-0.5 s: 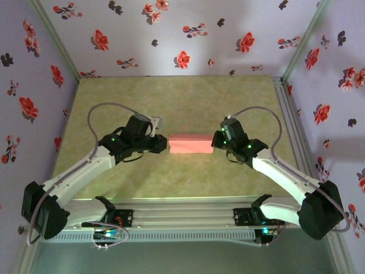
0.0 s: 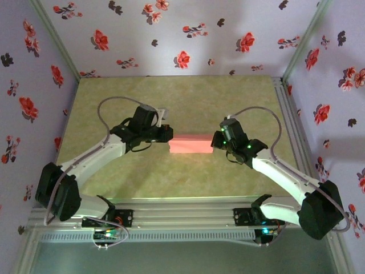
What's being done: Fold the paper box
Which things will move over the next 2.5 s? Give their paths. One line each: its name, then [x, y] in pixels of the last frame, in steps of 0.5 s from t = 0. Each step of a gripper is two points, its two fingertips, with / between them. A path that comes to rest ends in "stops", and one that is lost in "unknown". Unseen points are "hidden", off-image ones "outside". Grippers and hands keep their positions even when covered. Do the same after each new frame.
pink paper box: [191, 143] [191, 144] [191, 145] [192, 149] [194, 153] [195, 156]
robot's left gripper: [173, 133]/[173, 133] [172, 138]/[172, 138] [171, 140]/[171, 140] [165, 150]/[165, 150] [127, 126]/[146, 124] [104, 133]/[124, 133]
robot's right gripper: [216, 137]/[217, 137] [216, 138]/[216, 138] [216, 140]/[217, 140] [220, 148]/[226, 150] [236, 128]/[256, 133] [248, 134]/[268, 137]

